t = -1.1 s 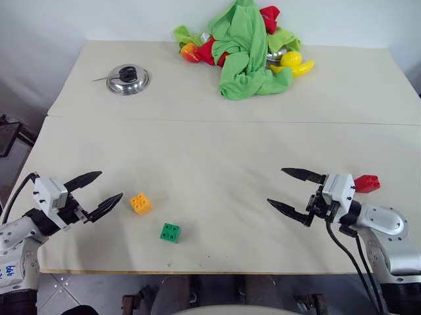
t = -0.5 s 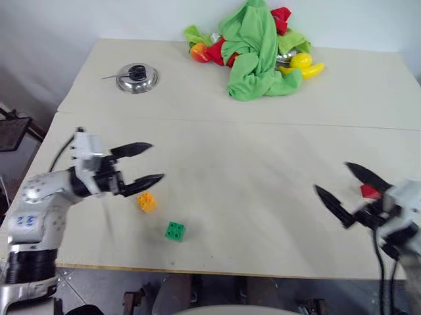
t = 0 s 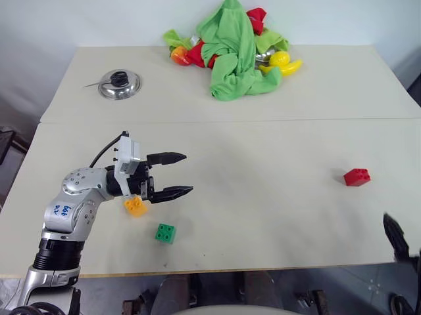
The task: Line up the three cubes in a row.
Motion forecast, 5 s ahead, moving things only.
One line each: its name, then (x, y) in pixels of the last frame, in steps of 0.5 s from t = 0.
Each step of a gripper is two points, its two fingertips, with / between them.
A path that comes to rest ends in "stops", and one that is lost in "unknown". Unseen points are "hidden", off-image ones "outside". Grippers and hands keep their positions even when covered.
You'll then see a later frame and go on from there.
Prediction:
red toy brick: (357, 177) (352, 171) (347, 162) (305, 187) (289, 191) stops
green toy brick: (165, 234) (167, 233) (168, 231) (169, 231) (169, 231) (169, 231) (170, 231) (169, 231) (170, 230) (211, 206) (244, 187)
left gripper: (187, 156)/(193, 188) (187, 156)/(194, 188) (185, 157)/(194, 189) (181, 155)/(191, 187) (165, 155)/(176, 185) (116, 163)/(131, 190) (120, 184)/(126, 220) (158, 202)/(156, 237) (180, 223)/(176, 241) (219, 198)/(218, 214) (250, 176)/(252, 194)
right gripper: (420, 208)/(385, 213) (392, 179)/(364, 186) (358, 163)/(341, 172) (305, 180)/(300, 198) (288, 181)/(290, 203) (295, 174)/(299, 211) (300, 193)/(302, 233) (307, 200)/(306, 239) (309, 203)/(307, 242) (319, 201)/(312, 239) (326, 198)/(316, 235)

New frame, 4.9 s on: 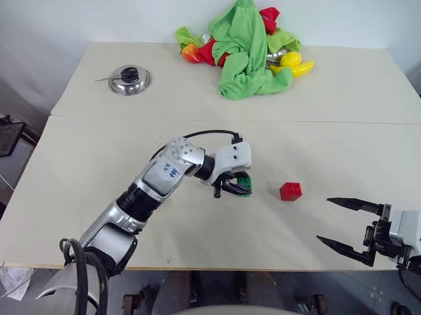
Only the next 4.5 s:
orange toy brick: hidden hidden (139, 203) (139, 203) (139, 203) (137, 203) (178, 187) (183, 183) (189, 180) (189, 180)
left gripper: (250, 177)/(252, 193) (252, 173)/(252, 197) (224, 169)/(223, 198) (148, 180)/(155, 205) (97, 196)/(107, 220) (132, 197)/(145, 211) (174, 179)/(180, 196) (179, 173)/(181, 195) (184, 167)/(182, 195) (143, 159)/(151, 189)
right gripper: (326, 199)/(316, 236) (326, 196)/(314, 232) (315, 189)/(304, 226) (284, 188)/(279, 228) (262, 187)/(261, 230) (270, 193)/(267, 232) (287, 196)/(281, 234) (297, 194)/(287, 230) (307, 192)/(293, 227) (332, 175)/(315, 209)

